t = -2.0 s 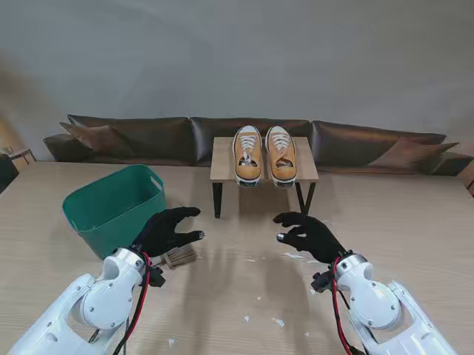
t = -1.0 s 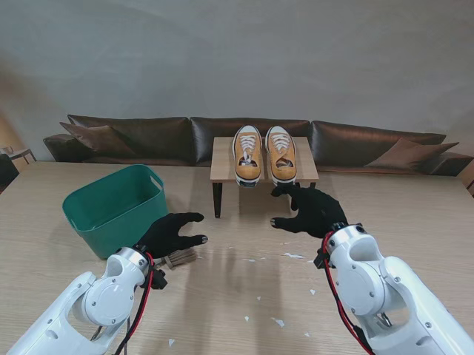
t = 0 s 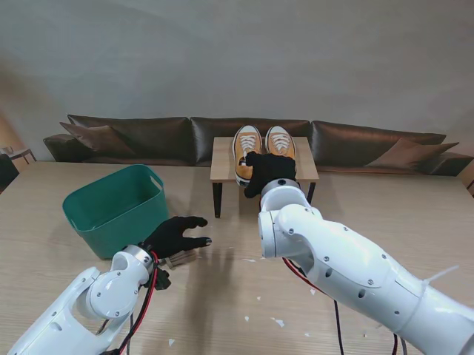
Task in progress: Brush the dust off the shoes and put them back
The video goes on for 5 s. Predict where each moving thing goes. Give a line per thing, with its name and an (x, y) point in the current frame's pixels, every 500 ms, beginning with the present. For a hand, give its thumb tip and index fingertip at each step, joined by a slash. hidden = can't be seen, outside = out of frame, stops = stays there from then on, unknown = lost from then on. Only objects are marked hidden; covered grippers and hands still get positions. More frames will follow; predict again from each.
yellow canvas sneaker: (247, 156) (247, 156) (247, 156) (247, 155) (247, 156) (251, 149) (253, 155) (253, 183) (253, 216) (240, 234) (236, 245)
left robot hand: (210, 241)/(207, 223) (212, 241)/(208, 224) (213, 242)/(210, 226) (213, 242)/(210, 228) (213, 240)/(210, 229) (210, 242)/(206, 229) (204, 242)/(198, 228) (199, 242)/(193, 228) (197, 241)/(191, 228) stops
right robot hand: (246, 194)/(244, 162) (242, 186)/(245, 160) (240, 189)/(241, 163) (235, 190)/(234, 164) (234, 190)/(230, 163) (241, 186)/(233, 158) (248, 190)/(241, 161) (249, 220)/(250, 187) (247, 252)/(251, 219) (235, 268)/(234, 238) (230, 274)/(227, 246)

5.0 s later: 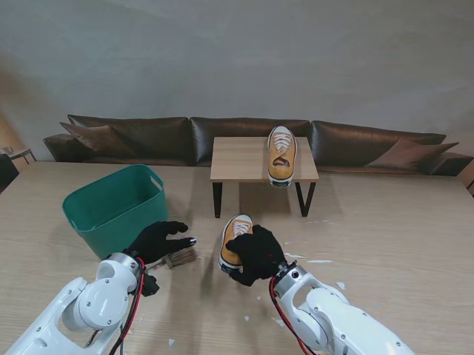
yellow canvas sneaker: (236, 245) (238, 252) stops
yellow canvas sneaker: (281, 156) (281, 156) (281, 156) (281, 156) (281, 156) (281, 156) (281, 156) (281, 156) (282, 157) (286, 157) (290, 160)
left robot hand: (195, 241)/(187, 229) (195, 241)/(187, 230) (194, 242)/(187, 231) (195, 244)/(187, 234) (195, 245)/(188, 235) (195, 245)/(189, 236) stops
right robot hand: (230, 274)/(227, 246) (231, 285)/(226, 259) (232, 294)/(225, 272) (236, 286)/(231, 258) (249, 243)/(248, 215) (268, 196)/(268, 164) (273, 187)/(274, 157) (274, 190)/(275, 161) (274, 191)/(273, 163) (277, 191)/(271, 160) (283, 194)/(275, 164)

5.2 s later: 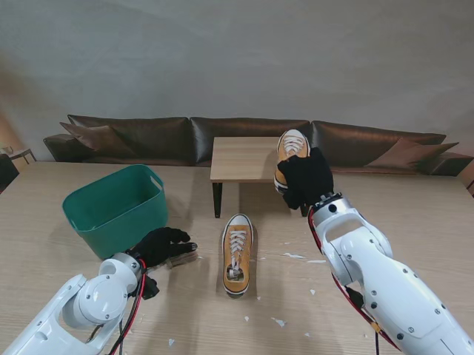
yellow canvas sneaker: (292, 162) (288, 187) (286, 202) (284, 217) (281, 229) (276, 237) (276, 248) stops
right robot hand: (285, 196)/(278, 166) (284, 223)/(284, 192) (282, 238)/(282, 206) (280, 253)/(281, 222) (277, 263)/(277, 233) (272, 266)/(270, 239) (273, 285)/(269, 260) (275, 288)/(268, 266) (271, 275)/(269, 254) (269, 260)/(269, 241) (272, 246)/(270, 226)

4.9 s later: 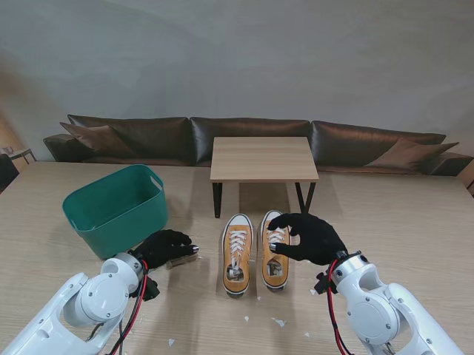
brush with brown bristles: (168, 255) (168, 255) (168, 255) (168, 255) (169, 255) (171, 256) (173, 256) (177, 253) (180, 251) (182, 249) (187, 243)
left robot hand: (198, 249)/(191, 242) (196, 255)/(191, 237) (170, 267)/(166, 246) (157, 271)/(155, 248) (157, 268)/(158, 246) (159, 266)/(163, 244) (161, 264)/(168, 243) (167, 264)/(170, 242) (172, 264)/(172, 242) (175, 258)/(173, 238) (179, 251)/(177, 233)
right robot hand: (271, 247)/(269, 227) (275, 240)/(274, 224) stops

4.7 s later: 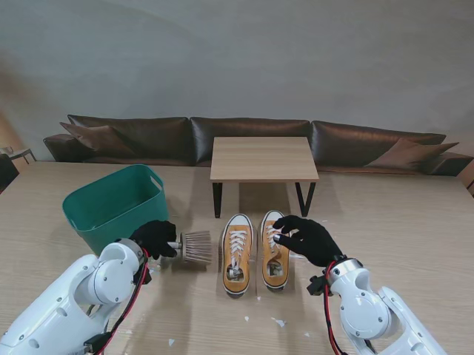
brush with brown bristles: (184, 246) (189, 241) (203, 233) (216, 229) (207, 236) (207, 233) (209, 230) (217, 231) (200, 240) (196, 240) (217, 233)
left robot hand: (176, 254)/(175, 234) (182, 249)/(180, 232) (195, 241)/(193, 225) (208, 237)/(206, 222) (201, 245)/(199, 229) (199, 242)/(198, 226) (201, 239)/(199, 223) (209, 240)/(208, 224) (191, 248)/(190, 233) (186, 248)/(187, 231) (206, 241)/(207, 224)

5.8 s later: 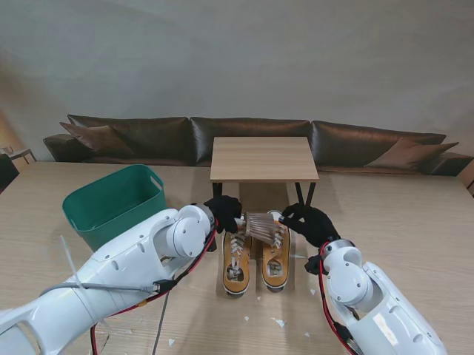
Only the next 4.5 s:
brush with brown bristles: (248, 223) (254, 220) (253, 223) (245, 223) (244, 216) (256, 214) (252, 220) (235, 220) (219, 217) (203, 220)
left robot hand: (236, 229)/(240, 212) (241, 224)/(245, 207) (241, 227)/(247, 211) (233, 226)/(239, 209) (231, 221)/(238, 203) (242, 219)/(248, 203) (239, 223)/(245, 206) (222, 223)/(230, 206) (205, 225)/(211, 205) (190, 229)/(195, 209)

